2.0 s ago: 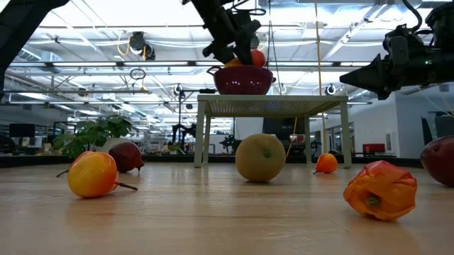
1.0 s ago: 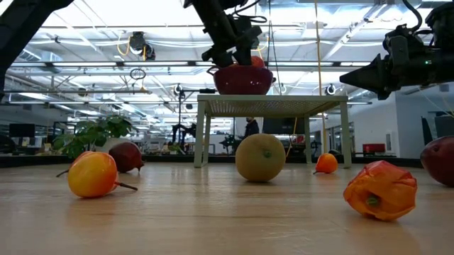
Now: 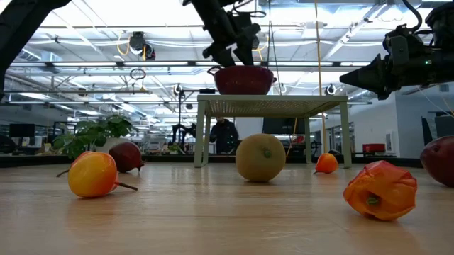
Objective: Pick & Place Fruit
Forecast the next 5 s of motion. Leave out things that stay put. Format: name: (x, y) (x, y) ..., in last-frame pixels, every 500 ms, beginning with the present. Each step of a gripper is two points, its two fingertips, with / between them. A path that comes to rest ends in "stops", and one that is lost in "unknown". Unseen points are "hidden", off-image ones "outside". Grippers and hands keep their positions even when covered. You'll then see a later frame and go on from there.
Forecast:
robot's left gripper: (238, 72)/(252, 69) (222, 34)/(233, 28) (197, 21)/(200, 18) (188, 21)/(188, 21) (171, 42)/(171, 42) (98, 54)/(98, 54) outside outside outside outside outside

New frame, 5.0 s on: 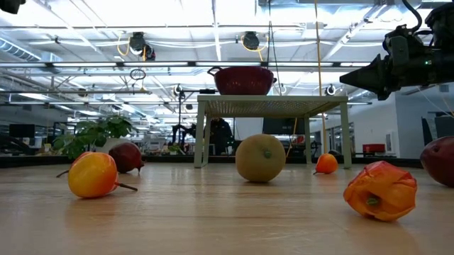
small yellow fruit: hidden hidden hidden hidden hidden (107, 41) (194, 15) (236, 30) (235, 55) (233, 64) (233, 68)
robot's left gripper: outside outside outside outside outside (137, 45)/(145, 34) (205, 17)/(217, 8) (241, 35)/(253, 30) (236, 61)/(247, 59) (237, 69)/(247, 67) (236, 73)/(247, 71)

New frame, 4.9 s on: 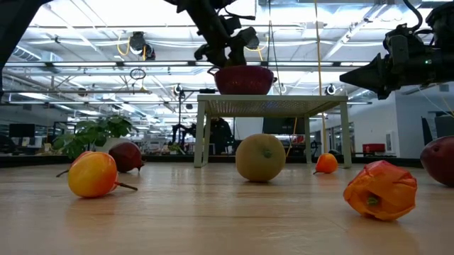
robot's left gripper: (235, 72)/(246, 70) (234, 75)/(246, 73) (233, 78)/(247, 76) (235, 76)/(251, 73) (230, 56)/(245, 51) (203, 45)/(214, 40) (207, 29)/(210, 27) (222, 33)/(222, 33) (197, 45)/(197, 45) (151, 45)/(151, 45) (125, 47)/(125, 46)
robot's right gripper: (342, 84)/(342, 84) (342, 84)/(342, 84) (342, 84)/(342, 84) (342, 84)/(342, 84) (342, 84)/(342, 84) (342, 84)/(342, 84) (342, 84)/(342, 84) (341, 79)/(341, 79) (342, 62)/(342, 62) (336, 37)/(336, 37) (308, 8)/(308, 8)

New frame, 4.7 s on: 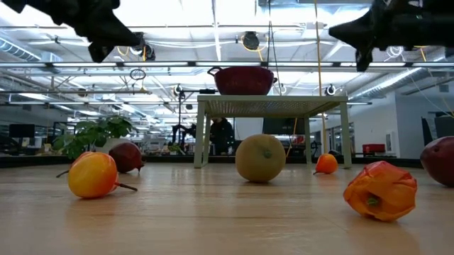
robot's left gripper: (139, 43)/(139, 42) (119, 47)/(119, 47) (103, 42)/(102, 42) (92, 38)/(92, 37) (92, 40)/(91, 38) (91, 40)/(91, 38) (88, 37)/(87, 36) (85, 35)/(84, 34) stops
robot's right gripper: (327, 25)/(327, 25) outside outside outside (250, 31)/(250, 31) (260, 35)/(260, 35) (257, 51)/(257, 51) (255, 54)/(256, 55) (247, 53)/(268, 70) (242, 80)/(274, 103) (243, 83)/(274, 104)

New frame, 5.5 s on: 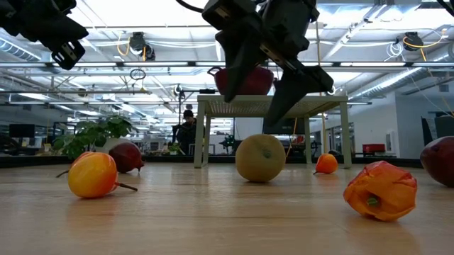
pale yellow oval fruit: (260, 158) (260, 158) (260, 158) (260, 158) (260, 158) (260, 158) (265, 158) (267, 158) (269, 158) (278, 155) (243, 41)
robot's left gripper: (86, 35)/(84, 33) (86, 35)/(84, 33) (86, 35)/(84, 34) (86, 36)/(85, 34) (86, 36)/(85, 34) (90, 38)/(89, 37) (92, 40)/(91, 38) stops
robot's right gripper: (241, 81)/(275, 105) (237, 78)/(279, 109) (237, 77)/(279, 108) (245, 92)/(289, 118) (245, 103)/(290, 130) (243, 115)/(286, 143) (248, 133)/(290, 156) (253, 137)/(294, 159) (258, 139)/(296, 159) (266, 129)/(289, 144) (235, 27)/(250, 48)

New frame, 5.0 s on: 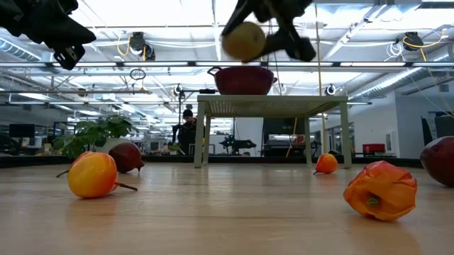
pale yellow oval fruit: (243, 41) (258, 19) (247, 40) (234, 52) (229, 61) (229, 60) (226, 69) stops
robot's left gripper: (94, 40)/(93, 38) (98, 39)/(97, 38) (102, 43)/(102, 42) stops
robot's right gripper: (235, 27)/(250, 48) (251, 16)/(260, 31) (246, 37)/(253, 45) (229, 51)/(236, 57) (228, 59)/(235, 65) (229, 61)/(237, 67) (230, 64)/(240, 70) (232, 56)/(242, 62) (240, 37)/(250, 44) (258, 10)/(262, 21) (291, 6)/(294, 20)

